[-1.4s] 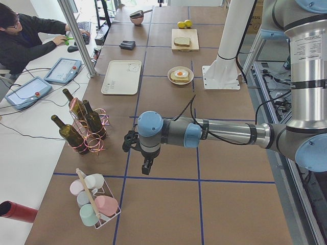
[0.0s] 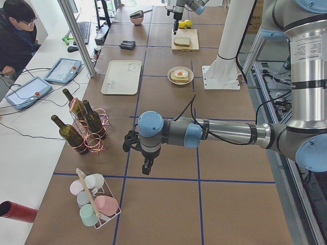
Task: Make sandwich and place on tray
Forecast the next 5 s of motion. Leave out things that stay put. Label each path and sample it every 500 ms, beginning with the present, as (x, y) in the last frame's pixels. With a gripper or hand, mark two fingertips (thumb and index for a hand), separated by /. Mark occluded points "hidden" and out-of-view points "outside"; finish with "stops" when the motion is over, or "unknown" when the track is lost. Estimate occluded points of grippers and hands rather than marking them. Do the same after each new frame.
plain bread slice: (182, 41) (182, 41) (182, 41) (182, 41) (182, 41) (182, 41) (181, 43) (178, 47) (175, 56) (178, 65) (178, 68)
hand on the right: (12, 70)/(14, 75) (20, 60)/(21, 64) (28, 50)/(29, 53) (38, 45)/(40, 48) (50, 43)/(53, 45) (61, 40)/(65, 42) (62, 41)/(66, 43) (63, 41)/(67, 43) stops
hand on the left: outside outside (33, 44)/(35, 47) (36, 42)/(39, 45) (42, 38)/(45, 41) (48, 35)/(52, 38) (69, 32)/(74, 34) (84, 30)/(89, 32) (85, 32)/(90, 34) (79, 30)/(83, 32) (59, 24)/(60, 25)
robot's right gripper: (175, 35)/(175, 32) (179, 39)/(179, 37) (180, 39)/(180, 36) (181, 40)/(181, 37) (182, 40)/(182, 39) (182, 40)/(182, 39) (181, 40)/(181, 39) (178, 44)/(178, 44) (174, 55)/(174, 54) (178, 65)/(178, 64) (178, 67)/(178, 67)

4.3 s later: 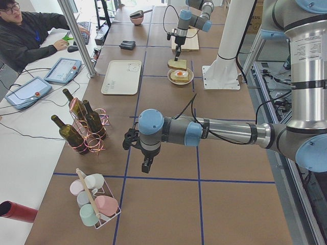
plain bread slice: (177, 64) (178, 67) (179, 70) stops
hand on the left: (85, 32)/(90, 34) (65, 26)/(67, 27) (46, 20)/(45, 20) (28, 16)/(24, 15) (26, 21)/(22, 20) (29, 23)/(26, 22) (33, 24)/(29, 25) (33, 22)/(29, 23) (32, 21)/(28, 21) (31, 20)/(27, 20) (30, 19)/(27, 19)
robot's left gripper: (147, 169)/(154, 152) (148, 169)/(154, 152) (148, 169)/(154, 152) (147, 169)/(154, 152) (145, 167)/(152, 150) (129, 151)/(138, 135) (127, 125)/(136, 111) (147, 103)/(152, 90) (164, 92)/(165, 80) (173, 88)/(173, 78) (175, 87)/(175, 79)
robot's right gripper: (177, 62)/(177, 62) (178, 67)/(178, 67) (178, 68)/(178, 67) (179, 67)/(178, 62) (169, 51)/(166, 46) (158, 26)/(154, 21) (163, 8)/(159, 4) (168, 5)/(166, 0) stops

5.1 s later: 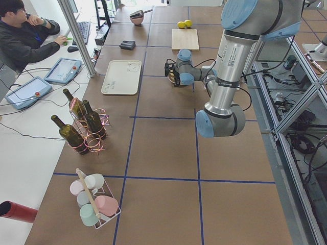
plain bread slice: (179, 72) (179, 72) (179, 72) (179, 71) (179, 71) (169, 67) (150, 63) (128, 61) (122, 67) (119, 69) (119, 70)
round white plate: (180, 76) (180, 76) (180, 75) (180, 74) (180, 74) (170, 70) (151, 66) (129, 64) (123, 70) (121, 73) (121, 74)
bread slice with fried egg: (180, 76) (180, 76) (180, 75) (180, 74) (180, 74) (170, 70) (151, 66) (129, 64) (123, 70) (120, 73) (120, 74)
robot's left gripper: (175, 87)/(175, 79) (180, 87)/(180, 81) (181, 86)/(181, 83) (181, 86)/(181, 84) (181, 83)/(181, 83) (172, 78)/(172, 78) (150, 72)/(150, 72) (131, 71)/(132, 71) (124, 76)/(124, 76) (121, 83)/(121, 82) (121, 83)/(121, 83)

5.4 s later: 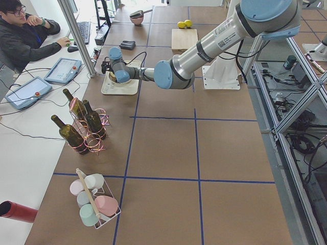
robot's left gripper: (120, 83)/(120, 79) (118, 78)/(120, 68) (122, 81)/(126, 70) (122, 92)/(129, 81) (123, 130)/(133, 118) (136, 164)/(144, 147) (151, 178)/(155, 159) stops

